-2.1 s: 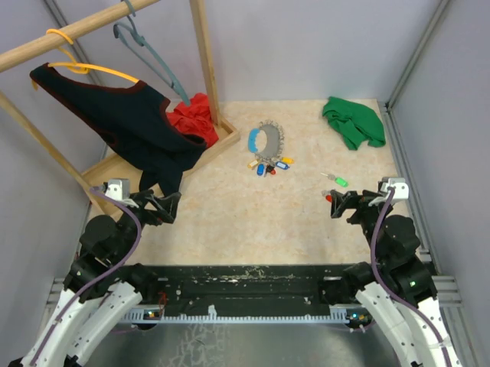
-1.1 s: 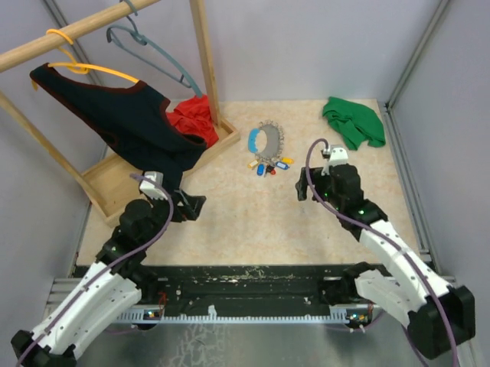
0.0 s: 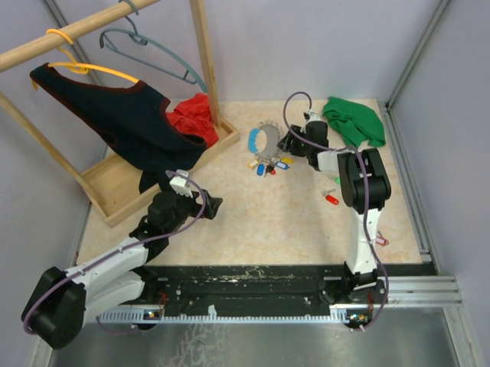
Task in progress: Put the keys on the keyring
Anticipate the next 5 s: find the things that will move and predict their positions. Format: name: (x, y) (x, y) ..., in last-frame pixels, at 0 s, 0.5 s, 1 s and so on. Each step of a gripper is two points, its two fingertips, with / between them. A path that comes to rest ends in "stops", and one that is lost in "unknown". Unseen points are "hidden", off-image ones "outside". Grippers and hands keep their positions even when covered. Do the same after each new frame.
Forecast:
large keyring with blue handle and tagged keys: (267, 145) (263, 147) (259, 168) (251, 191) (244, 210) (242, 216) (242, 216) (242, 216) (242, 216) (242, 214) (242, 210)
robot's left gripper: (200, 193)/(220, 199) (202, 194)/(222, 199) (203, 200)/(220, 200) (211, 209)/(225, 204) (215, 212)/(228, 205) (210, 217)/(225, 213) (212, 213)/(226, 213) (223, 214)/(234, 216) (226, 218)/(237, 220) (228, 217)/(238, 219) (230, 201)/(240, 208)
robot's right gripper: (277, 146)/(287, 148) (274, 153)/(275, 154) (273, 176)/(274, 176) (267, 194)/(267, 194) (255, 217)/(255, 217) (257, 222)/(262, 222) (262, 220)/(266, 217) (258, 220)/(262, 218) (255, 223)/(259, 221) (254, 218)/(254, 218) (253, 205)/(254, 205)

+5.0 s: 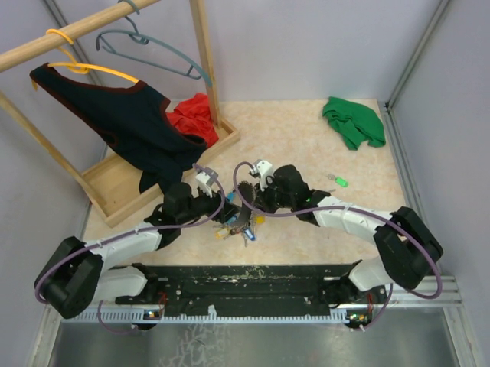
large keyring with blue handle and tagged keys: (242, 210) (243, 210) (241, 207) (240, 206) (239, 206) (236, 204) stops
robot's left gripper: (230, 201)/(241, 208) (231, 205)/(242, 211) (239, 213)/(247, 216) (241, 209)/(248, 214) (241, 209)/(246, 213) (236, 208)/(242, 214) (234, 207)/(240, 215) (234, 208)/(241, 216) stops
robot's right gripper: (253, 204)/(254, 204) (252, 204)/(253, 203) (249, 202)/(249, 201) (245, 201)/(245, 201) (242, 204)/(243, 203) (244, 195)/(247, 191) (249, 209)/(251, 204) (245, 212)/(247, 207) (244, 215)/(246, 210) (245, 211)/(246, 208) (245, 211)/(245, 209)

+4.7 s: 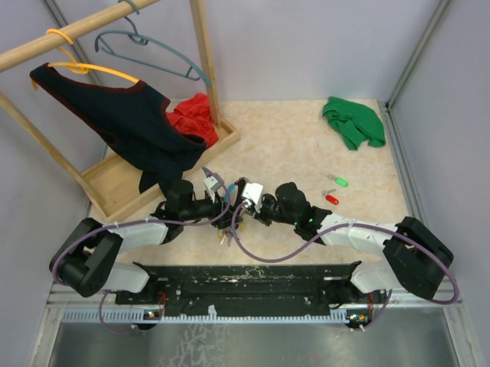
large keyring with blue handle and tagged keys: (234, 206) (235, 207) (235, 208) (237, 215) (238, 218) (237, 218) stops

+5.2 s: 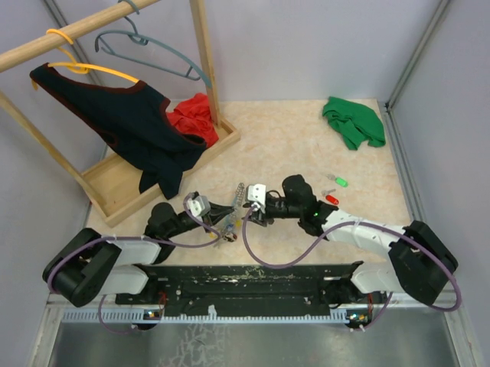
robot's right gripper: (242, 217)/(243, 206) (239, 212)/(239, 206) (235, 209)/(235, 206) (241, 206)/(241, 200) (237, 204)/(237, 199) (238, 203)/(238, 202) (240, 204)/(240, 203) (245, 200)/(247, 194) (241, 211)/(241, 206) (240, 219)/(240, 215) (240, 220)/(240, 219)

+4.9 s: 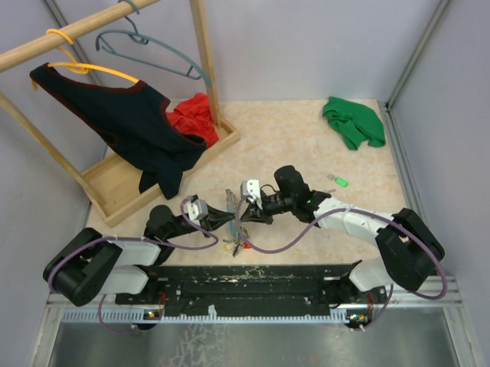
robot's left gripper: (235, 214)/(235, 214) (235, 213)/(235, 213) (235, 213)/(235, 213) (235, 214)/(235, 214) (236, 215)/(236, 215) (236, 217)/(236, 217) (236, 218)/(236, 218) (229, 206)/(232, 213) stops
robot's right gripper: (240, 220)/(240, 219) (243, 222)/(243, 216) (242, 209)/(243, 203) (240, 212)/(240, 207) (240, 208)/(240, 207) (237, 206)/(237, 203) (237, 208)/(237, 207) (237, 205)/(237, 205) (235, 206)/(235, 205) stops

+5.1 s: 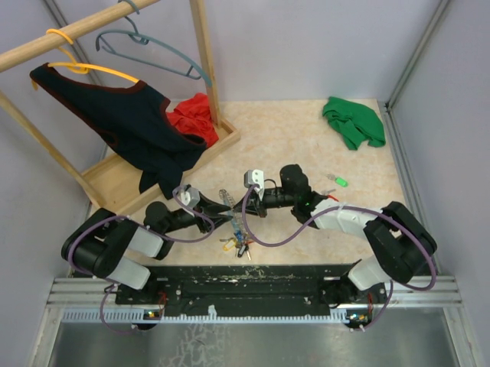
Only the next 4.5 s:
robot's left gripper: (230, 208)/(233, 216) (232, 211)/(232, 212) (231, 210)/(231, 210) (236, 199)/(236, 199) (233, 197)/(233, 197) (230, 200)/(230, 200) (232, 203)/(232, 203) stops
robot's right gripper: (233, 209)/(233, 208) (233, 210)/(233, 209) (238, 211)/(239, 206) (250, 213)/(253, 204) (249, 211)/(253, 203) (240, 205)/(243, 199) (237, 198)/(238, 195) (244, 200)/(247, 195) (239, 213)/(245, 198) (232, 221)/(247, 199)

